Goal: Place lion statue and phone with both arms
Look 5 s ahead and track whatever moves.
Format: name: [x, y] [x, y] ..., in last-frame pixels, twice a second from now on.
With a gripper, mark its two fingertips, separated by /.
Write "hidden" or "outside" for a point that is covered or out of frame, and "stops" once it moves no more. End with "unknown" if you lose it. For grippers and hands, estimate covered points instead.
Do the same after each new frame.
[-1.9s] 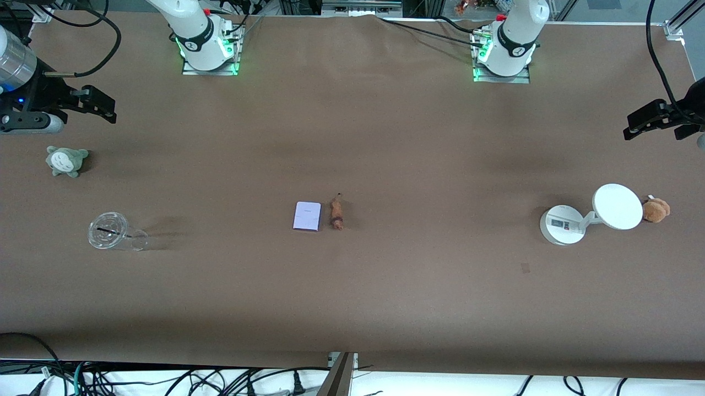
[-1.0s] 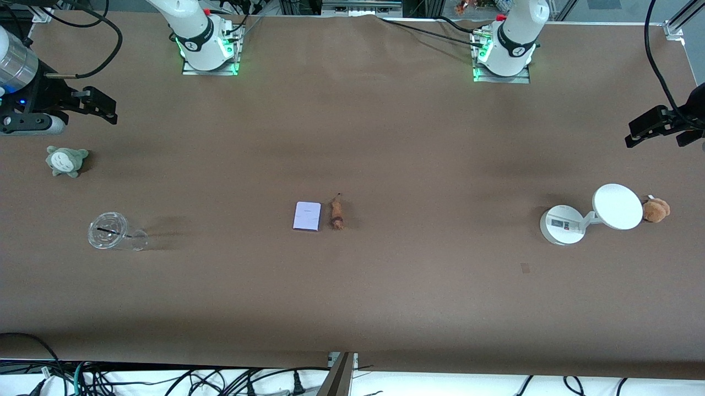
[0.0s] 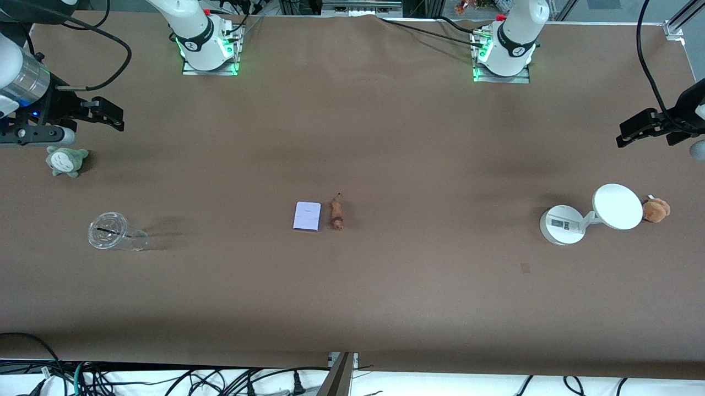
robot's left gripper: [620, 143]/[666, 141] [614, 142]/[659, 138] [564, 155]/[604, 149] [439, 190]/[473, 180] [365, 201]/[393, 189] [338, 214]/[365, 201] [325, 216]/[352, 204] [322, 221]/[349, 210] [325, 221]/[350, 212] [332, 219]/[342, 216] [346, 233]/[357, 231]

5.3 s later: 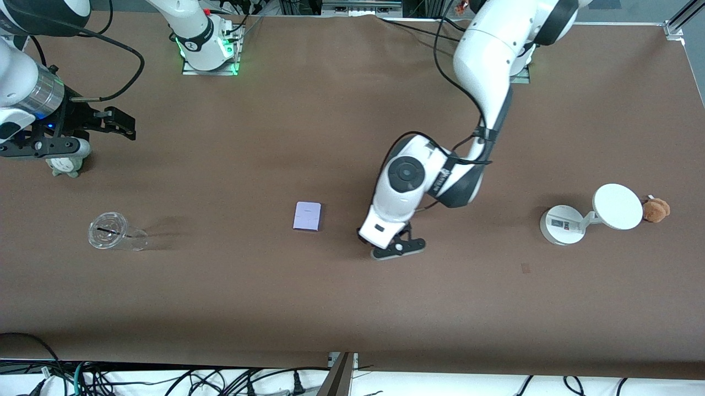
lavender folded phone: [307, 216] [307, 216] [307, 216] [307, 216] [307, 216] [307, 216] [307, 216] [307, 216] [301, 217] [279, 217] [228, 206]
robot's left gripper: [371, 242]/[383, 240] [444, 243]/[457, 243] [510, 225]/[522, 226] [511, 219]/[523, 220] [511, 225]/[522, 226] [509, 229]/[520, 230] [508, 229]/[521, 230] [504, 224]/[534, 227] [526, 201]/[561, 205] [568, 156]/[610, 160] [593, 119]/[639, 120]
robot's right gripper: [91, 139]/[133, 136] [131, 145]/[171, 146] [191, 174]/[227, 179] [240, 207]/[273, 209] [272, 216]/[303, 218] [282, 219]/[311, 222] [291, 221]/[319, 223] [293, 221]/[321, 223] [292, 224]/[316, 226] [264, 225]/[290, 226] [209, 214]/[239, 215]

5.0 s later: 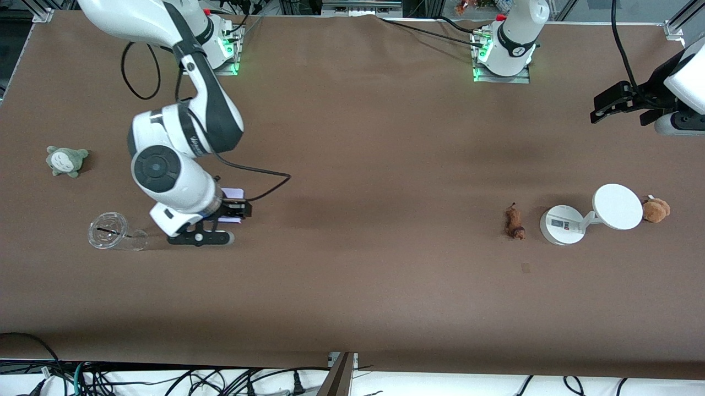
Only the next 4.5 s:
lavender folded phone: [229, 206] [208, 212] [186, 219] [175, 227] [176, 234] stops
robot's left gripper: [593, 119]/[639, 121] [588, 122]/[632, 124] [591, 126]/[635, 126] [589, 130]/[633, 131] [598, 135]/[643, 135] [595, 135]/[640, 135] [590, 134]/[633, 134] stops
robot's right gripper: [211, 215]/[242, 215] [163, 205]/[193, 203] [163, 223]/[191, 220] [163, 238]/[189, 235] [163, 245]/[189, 242] [157, 247]/[187, 244] [157, 250]/[188, 246] [145, 222]/[179, 218] [83, 157]/[127, 154] [72, 132]/[118, 130]

